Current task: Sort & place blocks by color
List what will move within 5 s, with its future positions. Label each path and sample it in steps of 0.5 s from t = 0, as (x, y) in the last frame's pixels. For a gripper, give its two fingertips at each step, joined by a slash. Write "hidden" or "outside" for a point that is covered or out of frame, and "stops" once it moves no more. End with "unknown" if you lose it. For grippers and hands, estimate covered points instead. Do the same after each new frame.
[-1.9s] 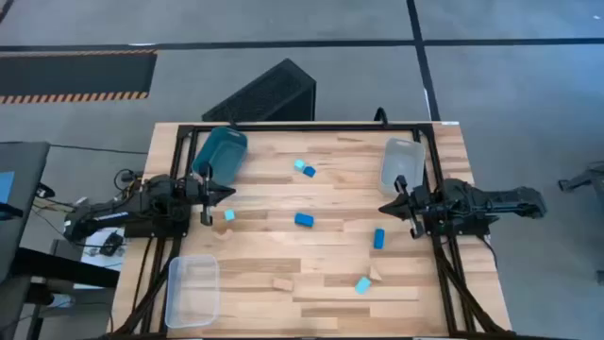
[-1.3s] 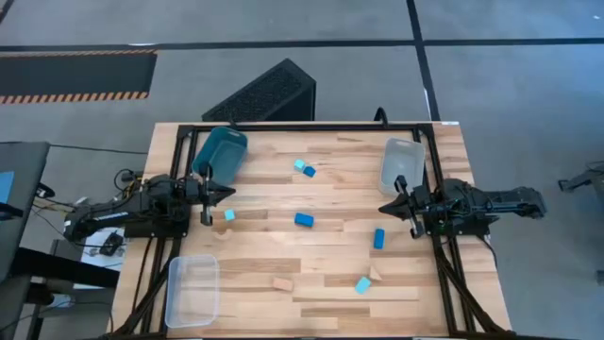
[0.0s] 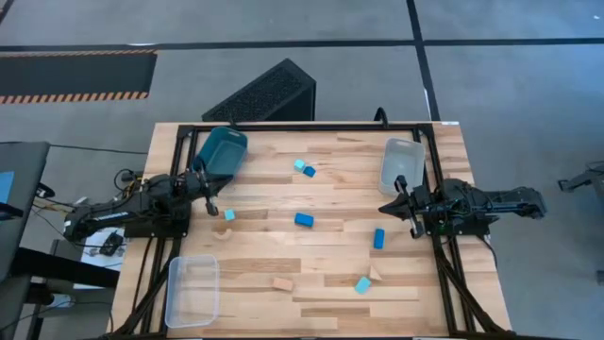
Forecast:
robot's left gripper: (234, 176)/(234, 177) (231, 169)/(231, 169) (229, 166)/(229, 166) (228, 165)/(228, 165) (225, 159)/(225, 159) (233, 157)/(237, 163) (242, 150)/(248, 159) (254, 145)/(259, 155) (251, 143)/(259, 150) (245, 144)/(253, 150) (243, 139)/(251, 147)
robot's right gripper: (380, 212)/(379, 211) (380, 211)/(380, 210) (380, 210)/(380, 209) (381, 208)/(381, 207) (377, 189)/(377, 188) (377, 163)/(378, 161) (359, 167)/(361, 166) (344, 172)/(350, 170) (338, 159)/(346, 155) (314, 173)/(320, 165) (299, 178)/(306, 166)

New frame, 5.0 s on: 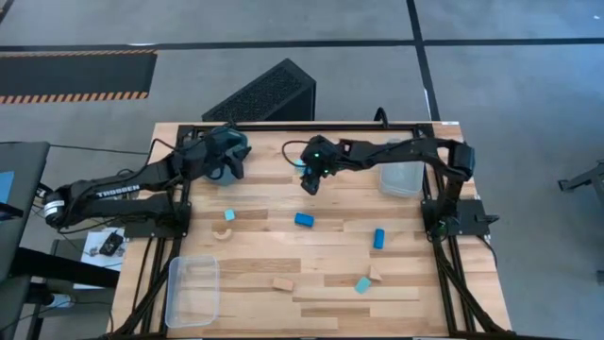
robot's left gripper: (243, 139)/(251, 147) (249, 141)/(255, 151) (257, 148)/(262, 158) (296, 155)/(298, 165) (317, 158)/(318, 169) (317, 162)/(315, 173) (309, 161)/(306, 172) (305, 160)/(301, 170) (308, 163)/(302, 172) (304, 167)/(298, 177) (310, 165)/(305, 176)
robot's right gripper: (299, 178)/(306, 166) (295, 174)/(304, 163) (298, 184)/(308, 172) (330, 172)/(340, 160) (352, 177)/(361, 166) (354, 184)/(363, 172) (353, 189)/(361, 177) (353, 194)/(362, 182) stops

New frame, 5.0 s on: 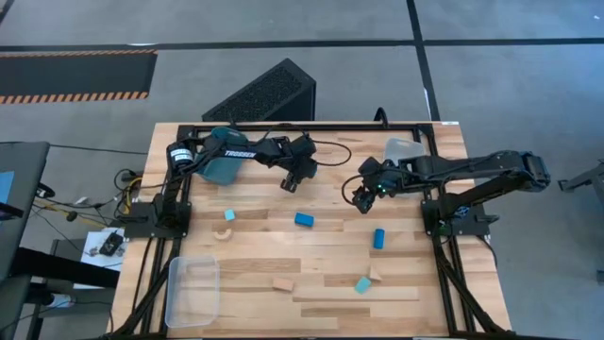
robot's left gripper: (310, 165)/(305, 176) (314, 154)/(313, 165) (309, 161)/(307, 168) (300, 176)/(297, 182) (303, 180)/(300, 188) (315, 156)/(313, 166) (314, 163)/(311, 170) (312, 168)/(309, 175) (307, 177)/(305, 184) (315, 171)/(311, 184) (317, 161)/(316, 171)

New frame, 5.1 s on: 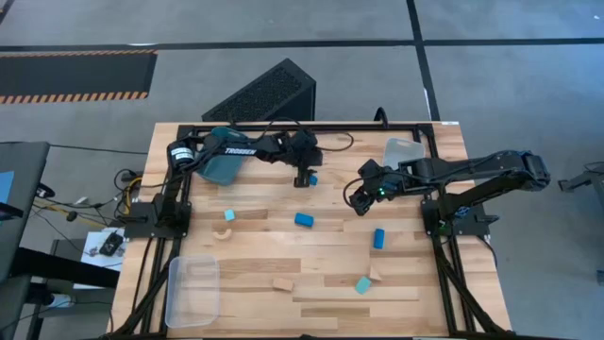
robot's left gripper: (317, 161)/(316, 172) (314, 167)/(312, 177) (309, 178)/(306, 187) (319, 177)/(317, 187) (315, 182)/(314, 190) (308, 184)/(307, 191) (301, 179)/(302, 190) (299, 179)/(300, 190) (299, 176)/(300, 187) (297, 177)/(299, 188) (295, 179)/(297, 189)
robot's right gripper: (349, 199)/(359, 190) (349, 200)/(359, 190) (349, 203)/(359, 194) (349, 204)/(359, 195) (350, 208)/(360, 199) (350, 208)/(360, 198) (350, 203)/(359, 192) (348, 201)/(358, 190) (347, 193)/(357, 182) (340, 181)/(349, 171) (340, 180)/(349, 171)

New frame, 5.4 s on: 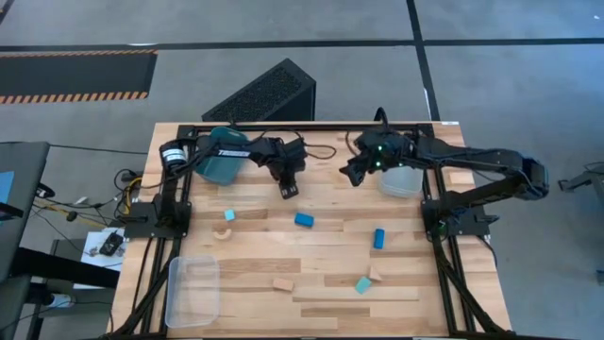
small dark blue cube: hidden hidden (253, 140) hidden hidden hidden hidden (228, 149) stops
dark blue rectangular block: (304, 220) (304, 220) (304, 220) (304, 220) (304, 220) (304, 220) (304, 220) (304, 220) (304, 220) (331, 228) (347, 237)
robot's left gripper: (290, 180)/(291, 184) (279, 157)/(281, 162) (248, 131)/(253, 135) (235, 135)/(240, 138) (223, 140)/(231, 143) (242, 137)/(250, 144) (288, 176)/(287, 186) (302, 210)/(299, 220) (301, 211)/(299, 225) (299, 208)/(300, 210) (302, 201)/(303, 207)
robot's right gripper: (338, 170)/(347, 162) (325, 161)/(332, 155) (289, 163)/(295, 158) (283, 167)/(291, 160) (289, 172)/(298, 165) (291, 176)/(300, 169) (300, 195)/(311, 188) (333, 186)/(344, 177) (330, 207)/(340, 195) (327, 194)/(336, 181) (337, 192)/(346, 179)

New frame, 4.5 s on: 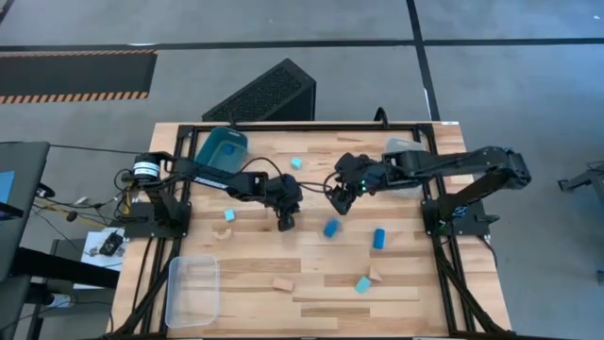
dark blue rectangular block: (331, 228) (347, 237) (363, 247) (378, 257) stops
dark blue rectangular block: (378, 238) (380, 238) (381, 239) (382, 239) (385, 238) (384, 241) (382, 238) (373, 236) (367, 236) (361, 229) (359, 224)
robot's left gripper: (299, 208)/(300, 210) (302, 201)/(303, 207) (314, 195)/(317, 207) (326, 205)/(328, 218) (324, 204)/(328, 216) (318, 212)/(323, 222) (306, 187)/(312, 196) (287, 186)/(293, 197) (323, 202)/(325, 214) (361, 215)/(364, 228) (369, 232)/(373, 250)
robot's right gripper: (327, 194)/(336, 181) (337, 192)/(346, 179) (361, 216)/(371, 204) (379, 247)/(389, 235) (390, 245)/(401, 235) (389, 245)/(398, 233) (387, 248)/(398, 238) (363, 241)/(372, 231) (342, 218)/(351, 206) (379, 209)/(390, 199) (382, 214)/(394, 204)

